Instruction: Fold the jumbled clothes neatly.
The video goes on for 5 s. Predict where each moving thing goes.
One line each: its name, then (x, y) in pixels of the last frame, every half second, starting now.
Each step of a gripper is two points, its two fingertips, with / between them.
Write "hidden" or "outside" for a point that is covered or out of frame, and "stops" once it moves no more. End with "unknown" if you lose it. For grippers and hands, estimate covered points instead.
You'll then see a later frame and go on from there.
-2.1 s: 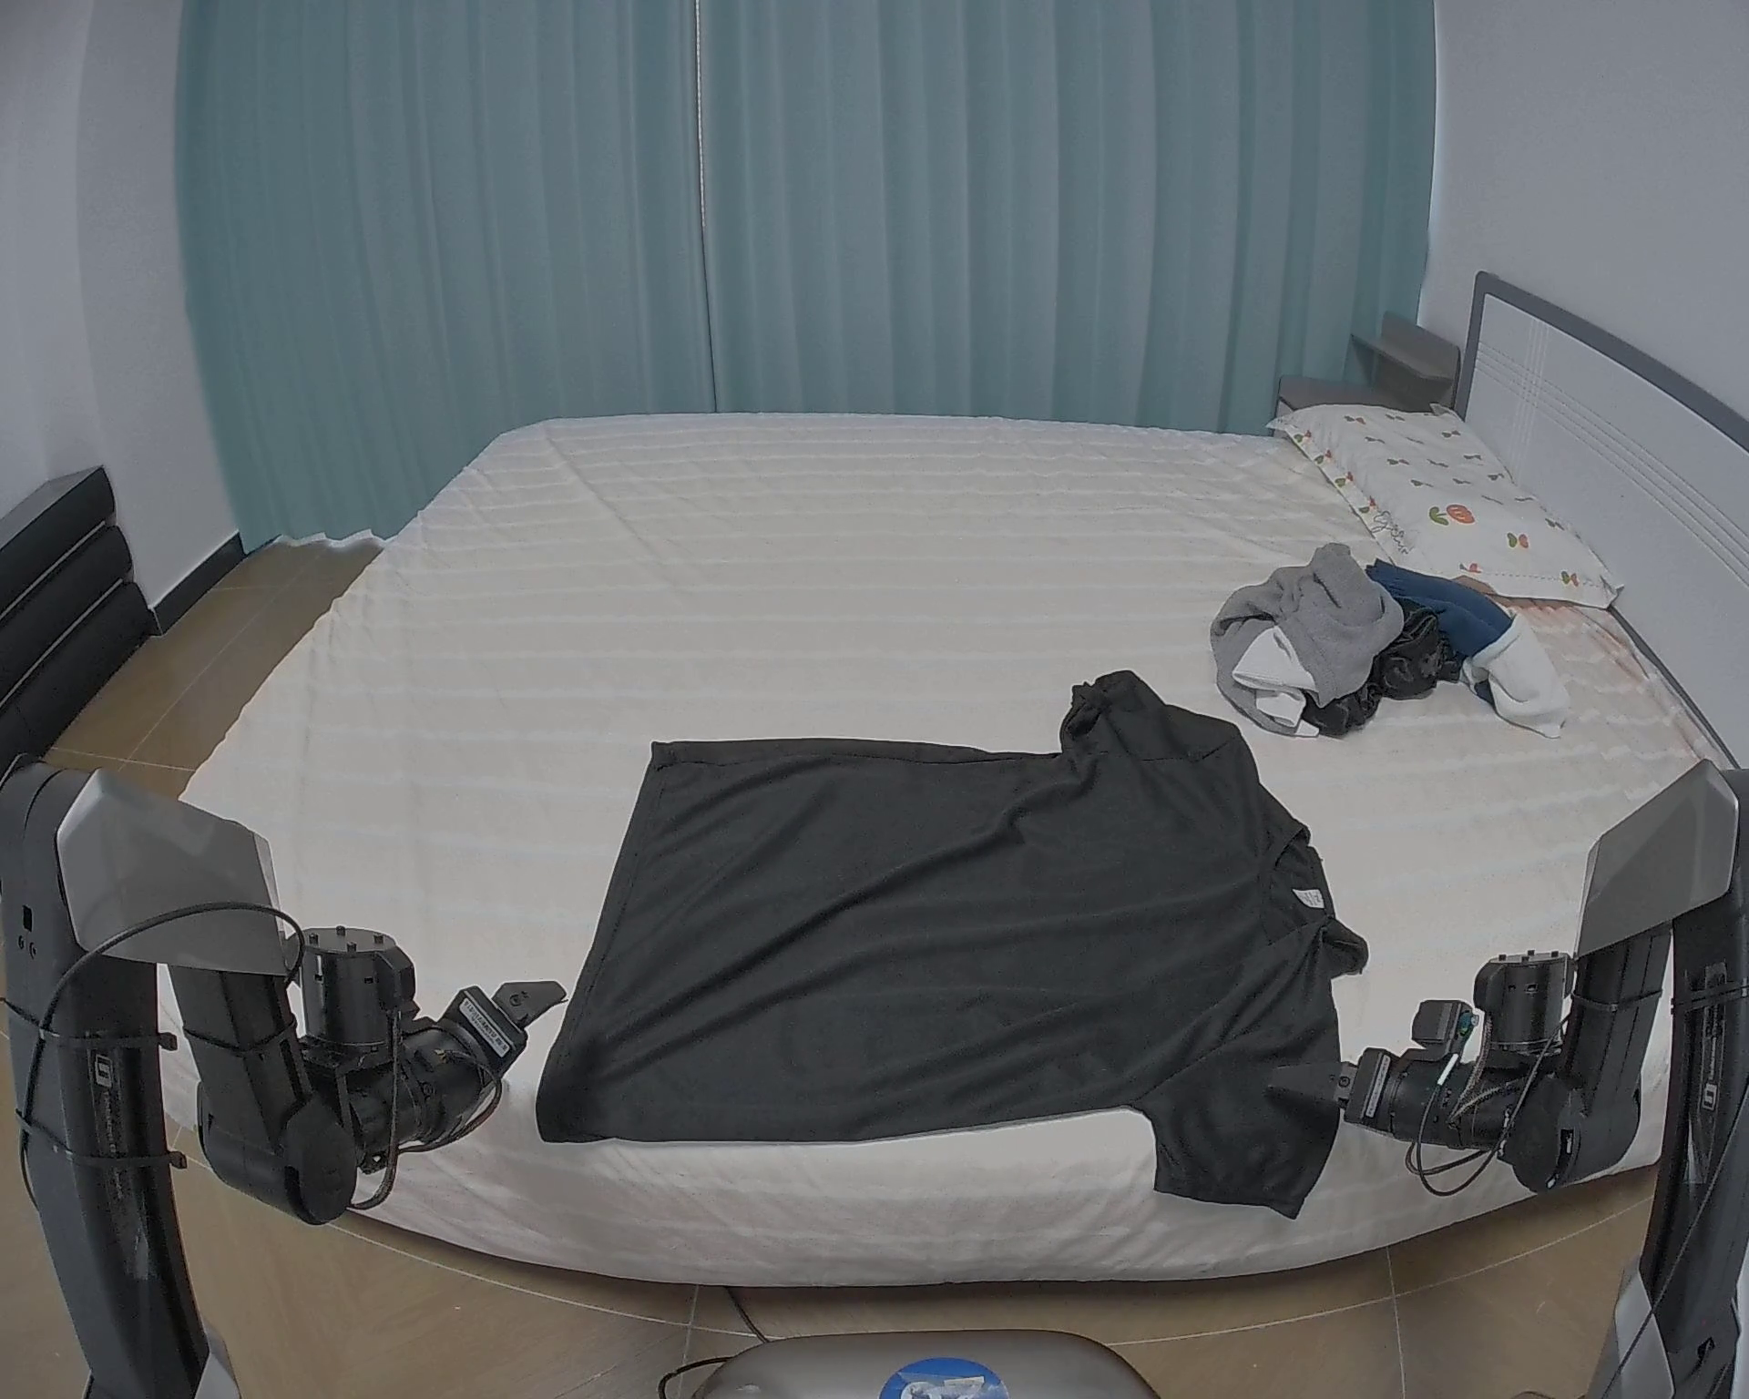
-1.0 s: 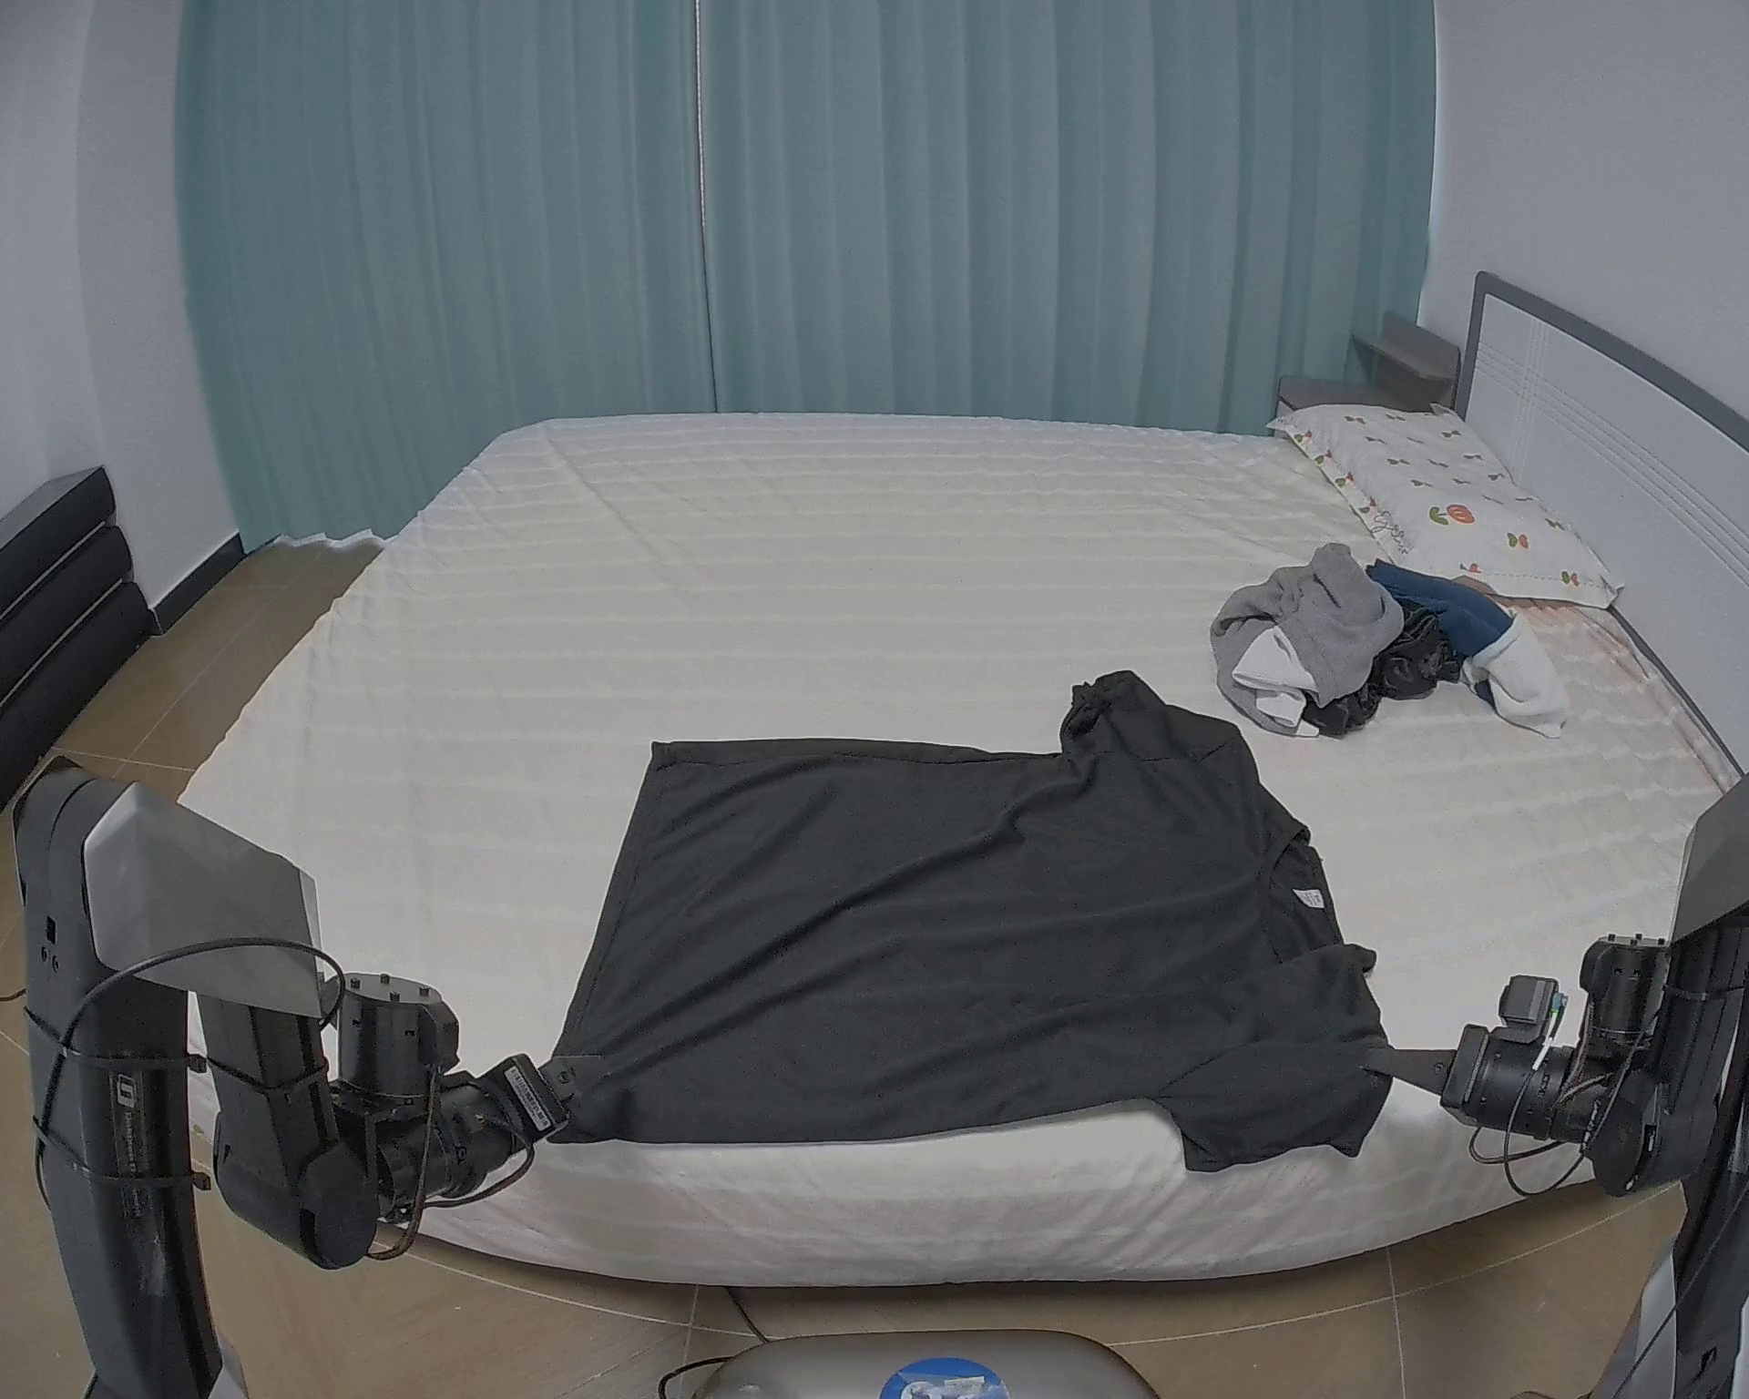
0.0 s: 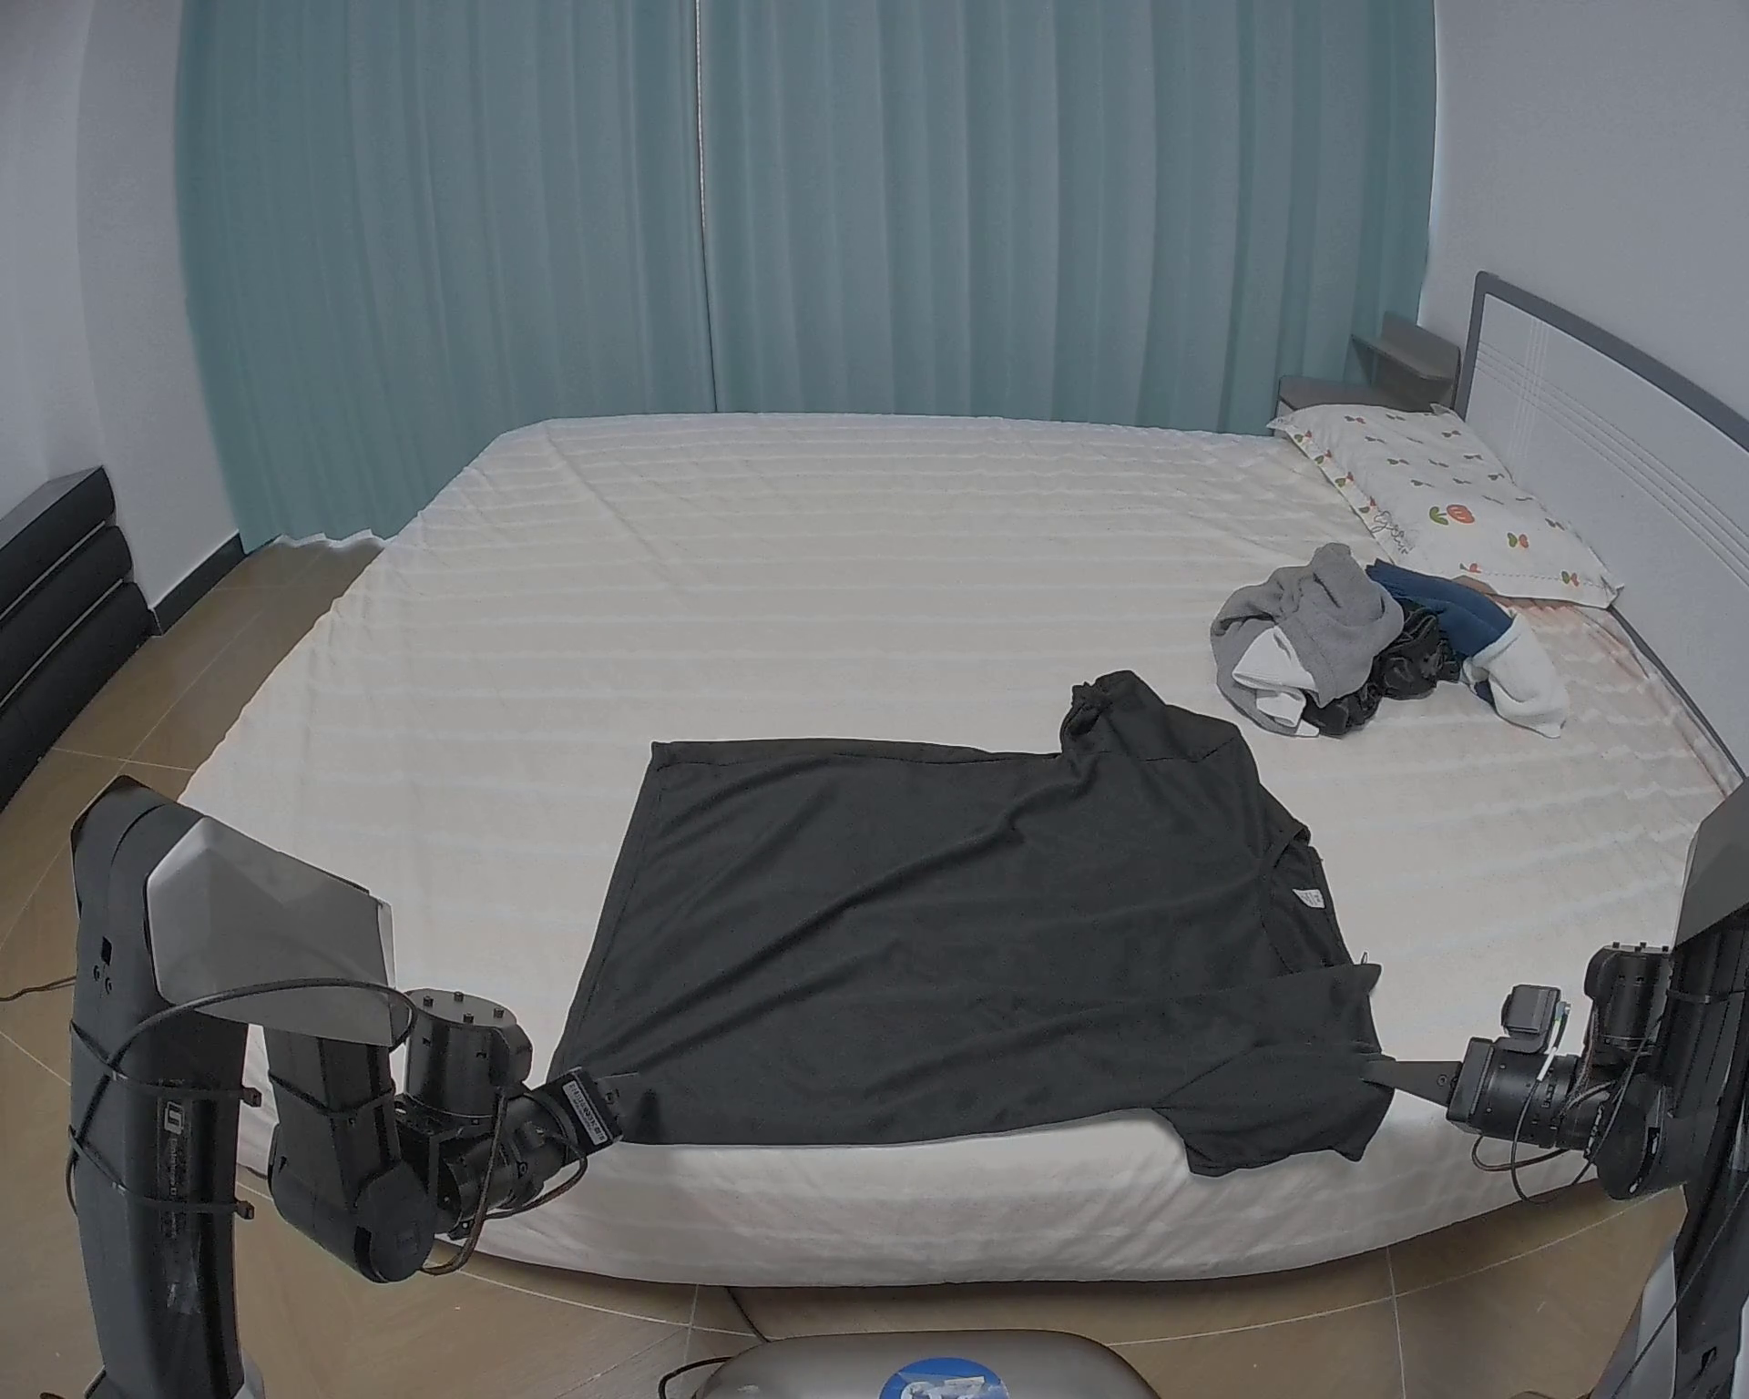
black T-shirt: (984, 937) (980, 935) (978, 937) (981, 940) (984, 948) (988, 969) (992, 990) (996, 997) (994, 972) (989, 939) (990, 933)
robot's left gripper: (559, 1119)/(640, 1080) (560, 1115)/(565, 1112) (550, 1106)/(555, 1103) (550, 1097)/(554, 1094) (544, 1125)/(549, 1122) (543, 1142)/(549, 1140) (533, 1184)/(539, 1183) (530, 1200)/(536, 1200) (548, 1074)/(553, 1071) (534, 944)/(538, 939) (504, 958)/(509, 953)
robot's right gripper: (1372, 1058)/(1374, 1060) (1369, 1061)/(1370, 1062) (1360, 1055)/(1362, 1056) (1364, 1091)/(1366, 1091) (1400, 1092)/(1403, 1093) (1403, 1148)/(1406, 1148) (1409, 1176)/(1412, 1176) (1417, 1177)/(1420, 1177) (1433, 1061)/(1435, 1062) (1403, 952)/(1405, 953) (1419, 1003)/(1422, 1004)

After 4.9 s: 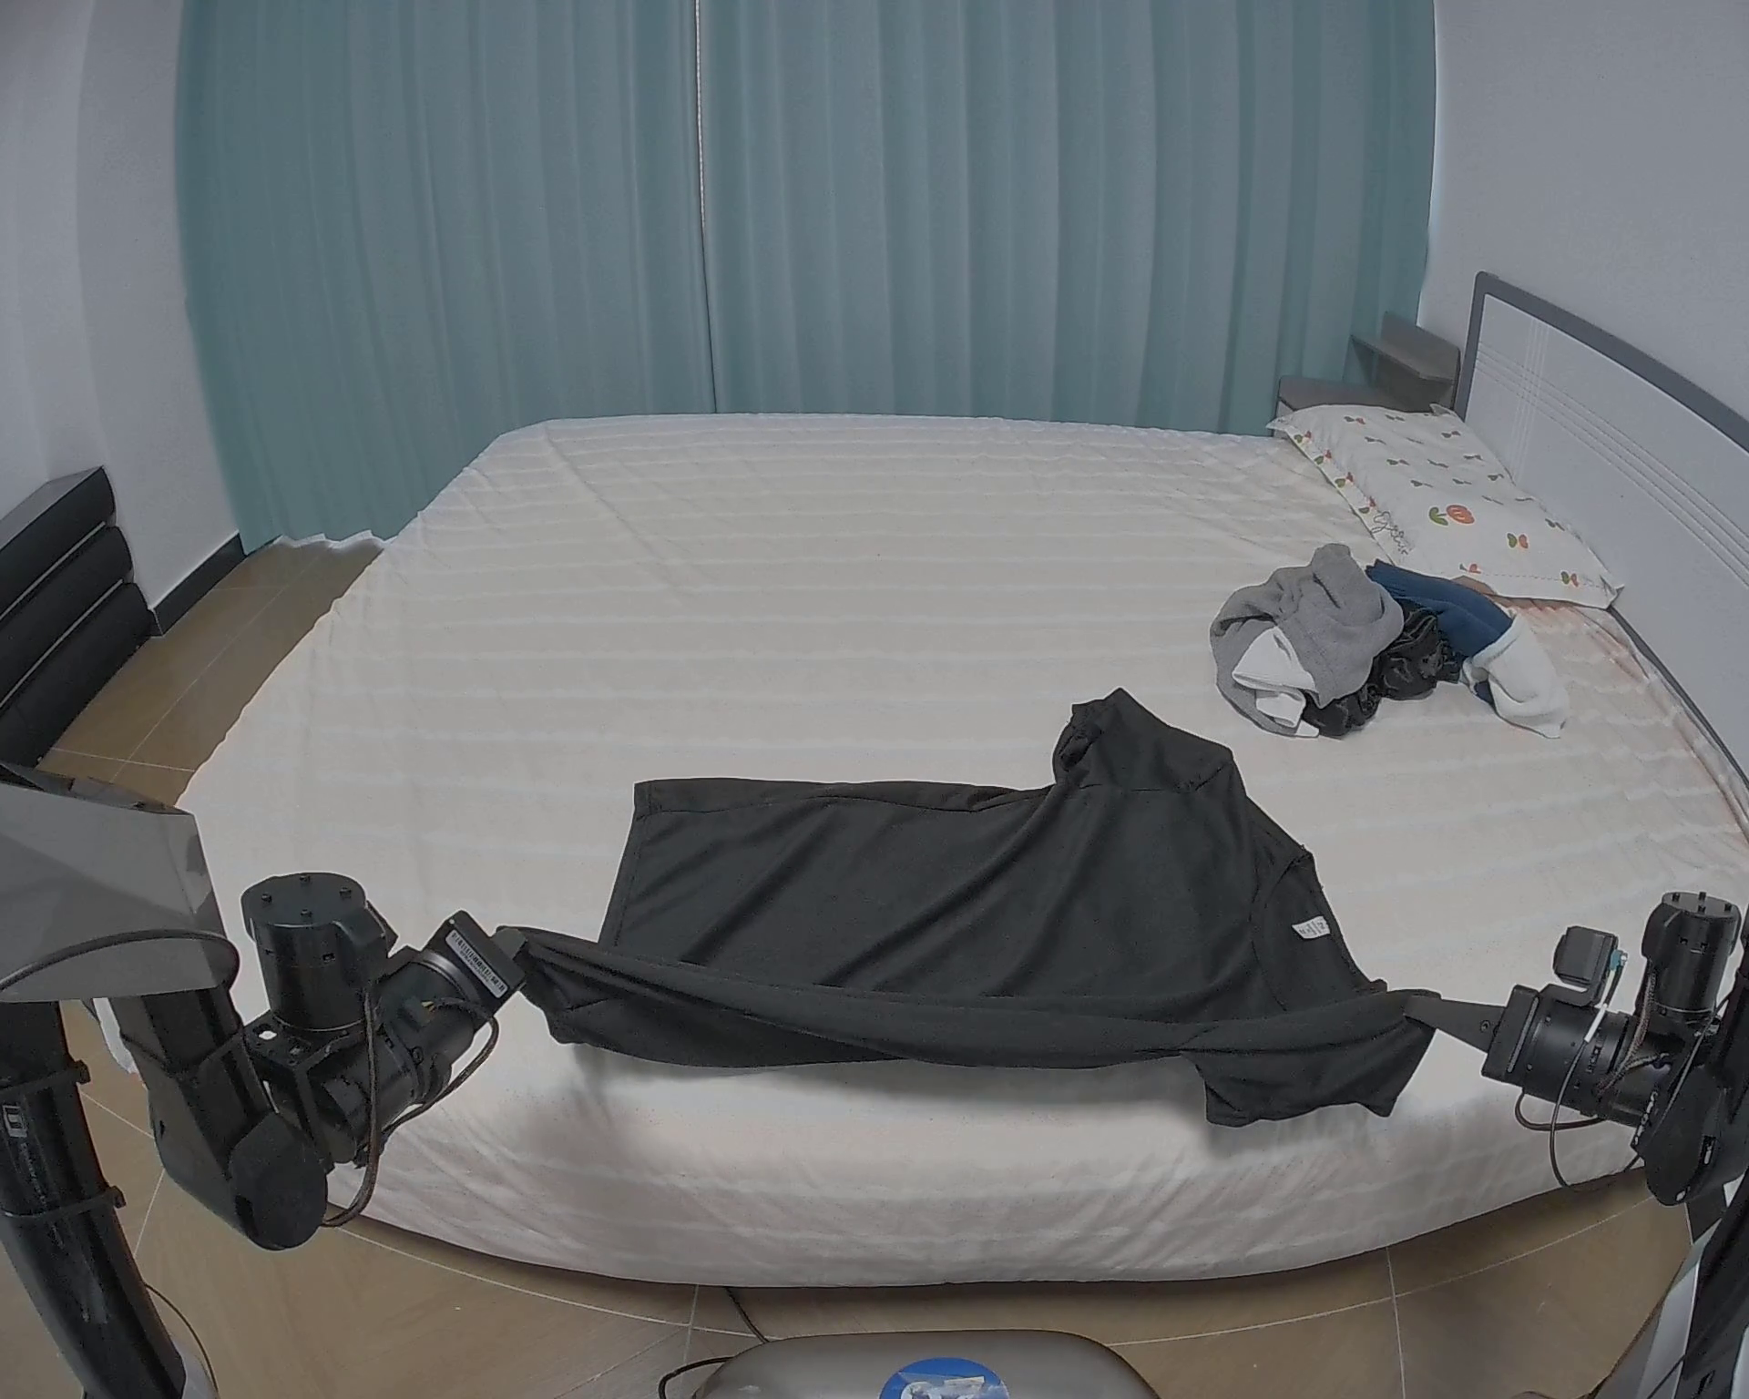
black T-shirt: (989, 926) (995, 959) (989, 997) (987, 976) (985, 954) (984, 945) (984, 945) (984, 945) (984, 949) (986, 979) (990, 1029)
robot's left gripper: (510, 938)/(514, 934) (502, 1044)/(507, 1041) (496, 1148)/(502, 1146) (517, 1075)/(523, 1073) (557, 951)/(562, 947) (590, 930)/(595, 926) (597, 933)/(601, 929) (551, 959)/(607, 874) (517, 945)/(554, 846) (533, 970)/(563, 868) (534, 1013)/(588, 918)
robot's right gripper: (1417, 992)/(1419, 993) (1431, 1076)/(1433, 1076) (1440, 1128)/(1444, 1127) (1442, 1078)/(1445, 1078) (1391, 960)/(1394, 961) (1357, 938)/(1359, 940) (1337, 928)/(1340, 930) (1307, 902)/(1347, 949) (1392, 858)/(1416, 930) (1397, 859)/(1415, 937) (1390, 868)/(1408, 946)

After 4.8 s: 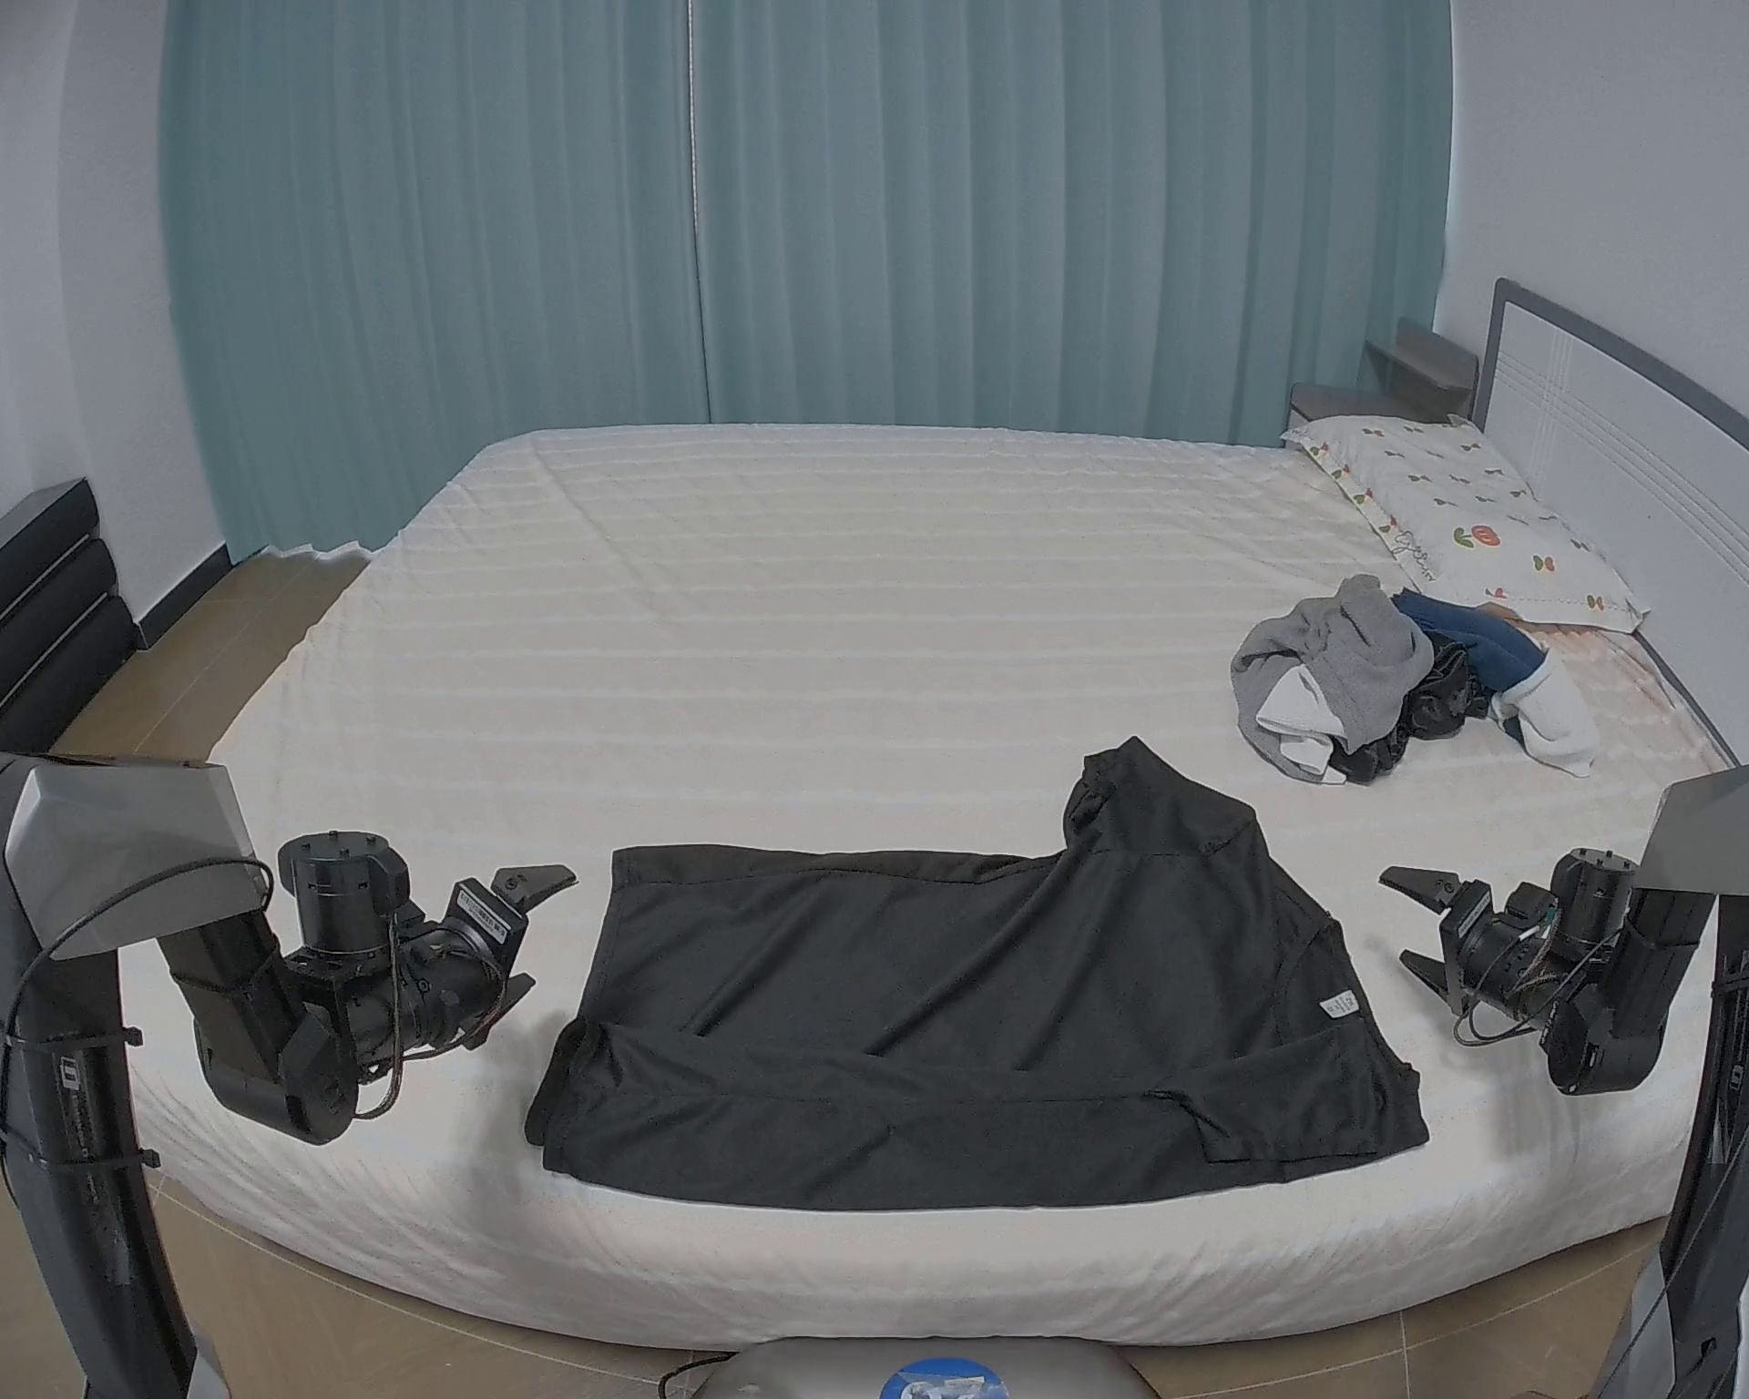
robot's left gripper: (530, 974)/(570, 875) (537, 1040)/(618, 968) (570, 1092)/(667, 1046) (557, 1099)/(657, 1058) (586, 1109)/(640, 1089) (592, 1078)/(598, 1075) (584, 1057)/(590, 1053) stops
robot's right gripper: (1393, 867)/(1411, 945) (1389, 871)/(1407, 949) (1387, 872)/(1406, 950) (1387, 873)/(1406, 950) (1387, 873)/(1406, 950) (1387, 873)/(1406, 950) (1347, 853)/(1376, 923) (1314, 963)/(1367, 990) (1300, 1013)/(1351, 1035) (1344, 1038)/(1346, 1038) (1372, 1007)/(1375, 1008)

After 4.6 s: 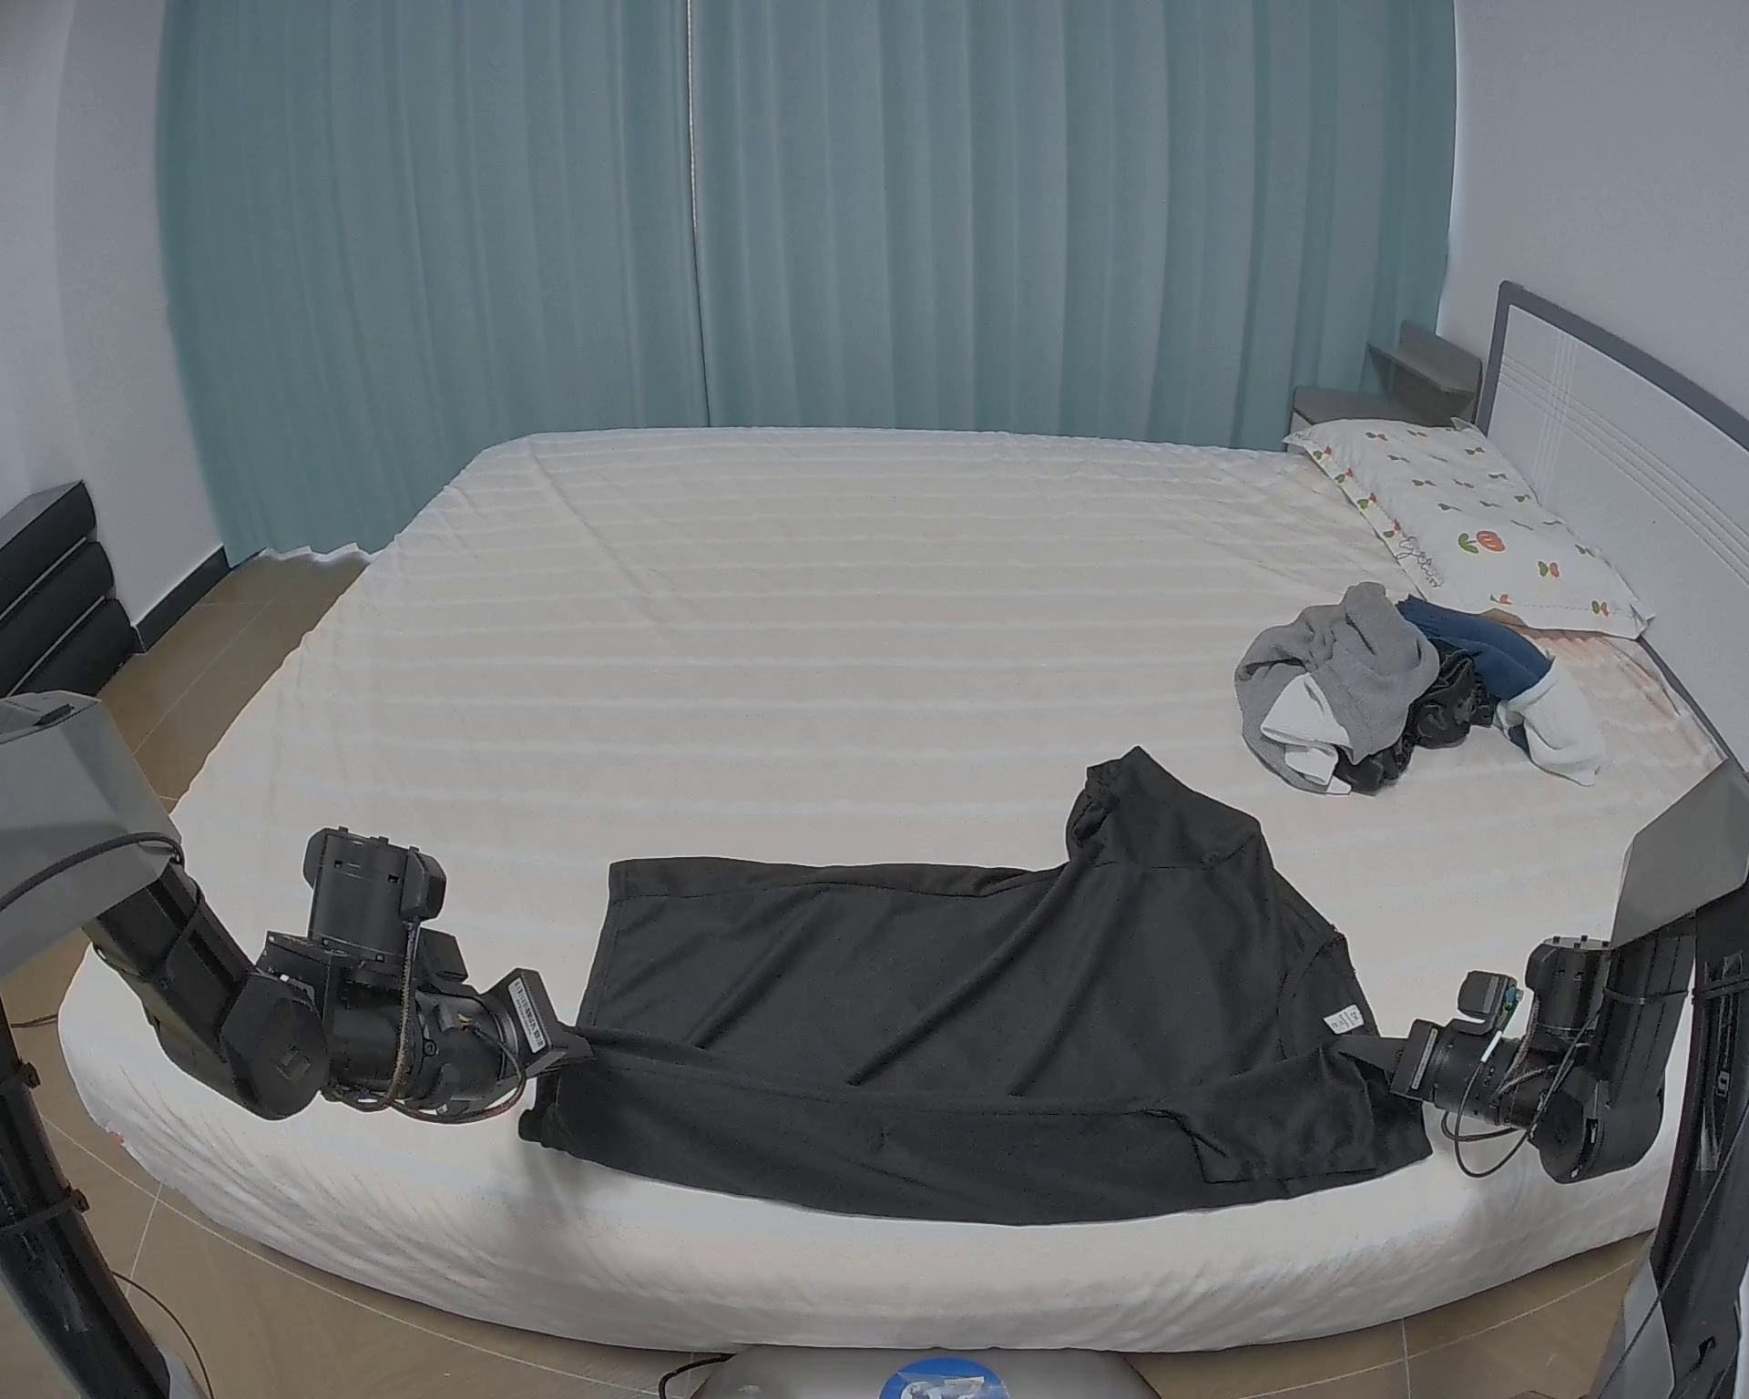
robot's left gripper: (582, 1053)/(588, 1049) (572, 1068)/(579, 1064) (544, 1119)/(550, 1115) (562, 1052)/(566, 1045) (554, 1113)/(559, 1108) (536, 1188)/(542, 1183) (556, 1064)/(561, 1058) (565, 1046)/(570, 1040) (588, 1046)/(593, 1040) (545, 1077)/(624, 986) (533, 1086)/(599, 984)
robot's right gripper: (1348, 1032)/(1350, 1033) (1382, 1006)/(1384, 1007) (1430, 1025)/(1431, 1027) (1464, 1010)/(1465, 1012) (1461, 1026)/(1462, 1028) (1451, 1086)/(1454, 1087) (1442, 996)/(1444, 997) (1393, 989)/(1395, 990) (1369, 1003)/(1372, 1005) (1361, 938)/(1394, 990) (1356, 965)/(1388, 1020)

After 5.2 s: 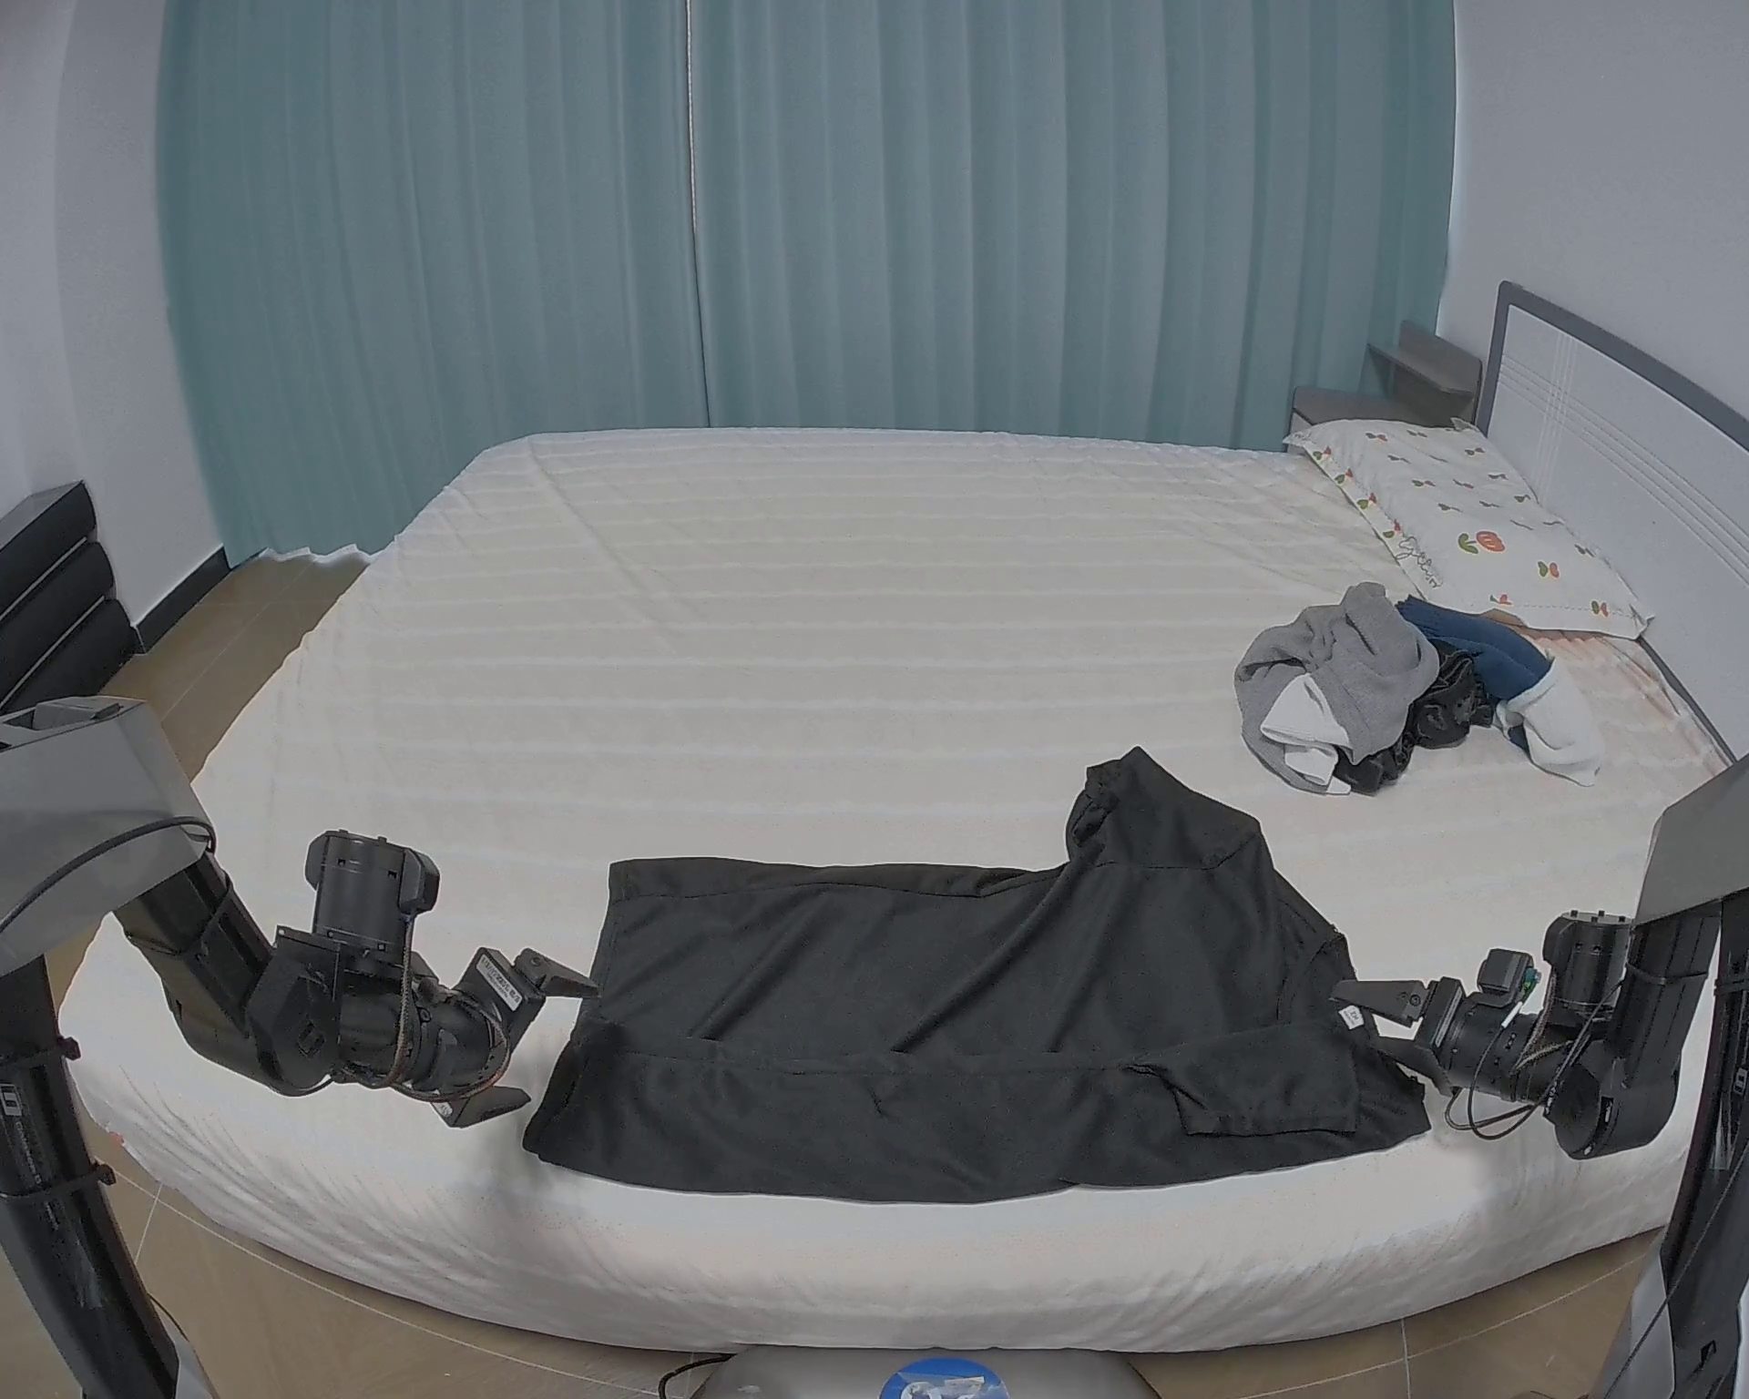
black T-shirt: (989, 1022) (989, 1022) (989, 1022) (989, 1022) (968, 1023) (947, 1031) (928, 1062) (924, 1071) (937, 1071) (954, 1071) (954, 1071)
robot's left gripper: (526, 1091)/(591, 989) (525, 1091)/(590, 989) (525, 1091)/(590, 989) (525, 1091)/(589, 989) (525, 1091)/(589, 988) (527, 1087)/(587, 980) (512, 1046)/(557, 930) (514, 1050)/(559, 933) (514, 1050)/(559, 933) (526, 982)/(572, 867) (559, 895)/(625, 807)
robot's right gripper: (1342, 980)/(1377, 1030) (1329, 1023)/(1344, 1038) (1353, 1006)/(1355, 1008) (1347, 998)/(1368, 1017) (1366, 942)/(1400, 1001) (1369, 942)/(1402, 1002) (1361, 954)/(1396, 1013) (1361, 955)/(1396, 1014) (1359, 957)/(1395, 1015) (1351, 960)/(1387, 1018) (1344, 968)/(1381, 1026)

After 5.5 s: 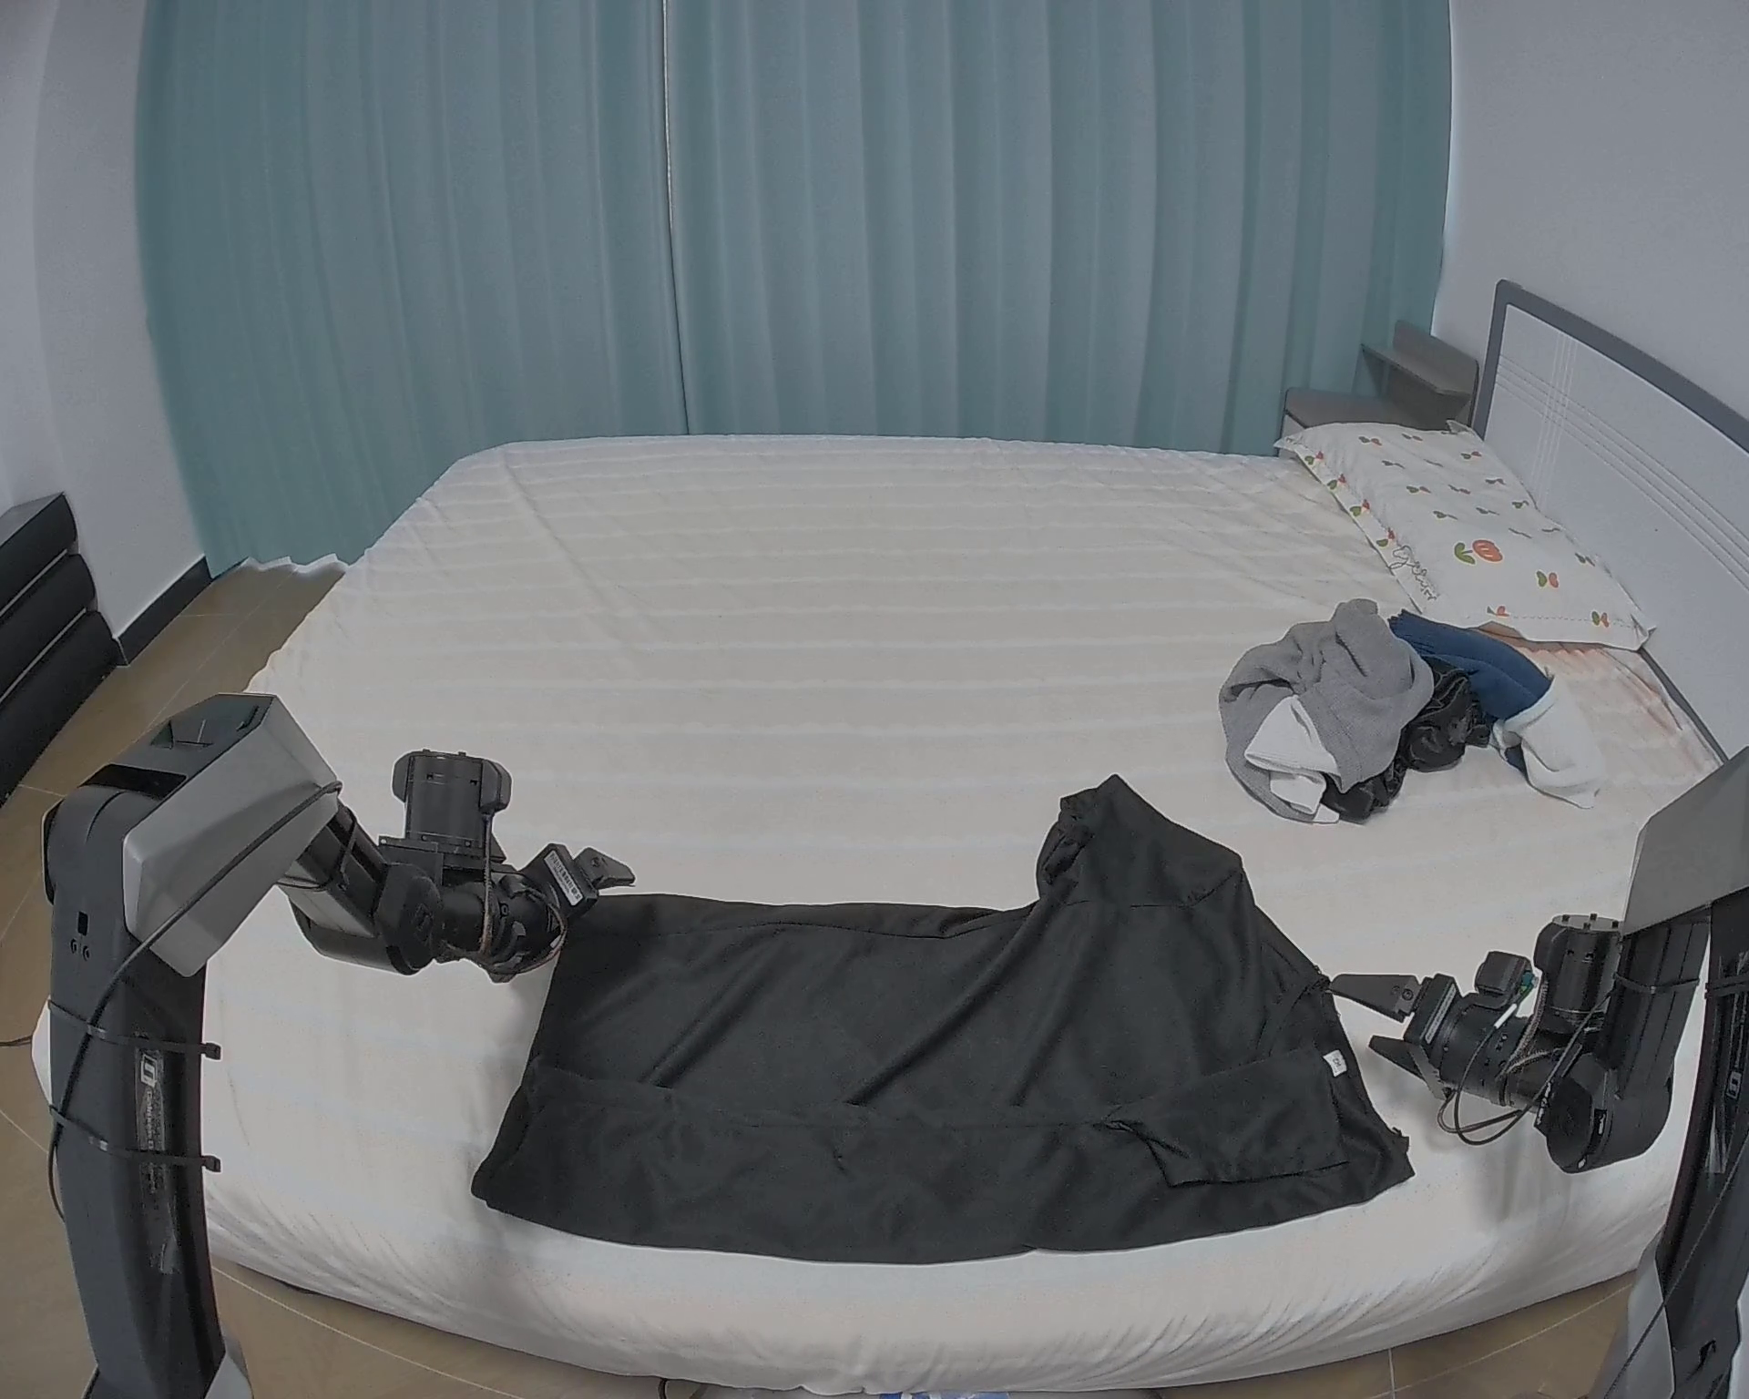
black T-shirt: (954, 1071) (954, 1071) (953, 1070) (948, 1063) (946, 1060) (946, 1060) (946, 1060) (945, 1057) (942, 1051) (938, 1044) (935, 1038)
robot's left gripper: (552, 945)/(630, 877) (567, 935)/(629, 879) (580, 909)/(585, 905) (570, 861)/(573, 856) (559, 854)/(561, 848) (559, 860)/(562, 854) (559, 862)/(561, 857) (559, 862)/(561, 856) (544, 841)/(546, 835) (522, 830)/(524, 824) (526, 829)/(528, 823)
robot's right gripper: (1342, 973)/(1379, 1030) (1341, 974)/(1379, 1031) (1341, 974)/(1379, 1032) (1341, 968)/(1378, 1025) (1337, 940)/(1378, 997) (1261, 841)/(1320, 898) (1195, 785)/(1261, 841) (1213, 831)/(1217, 834) (1255, 790)/(1258, 794) (1275, 791)/(1278, 795) (1288, 796)/(1291, 800)

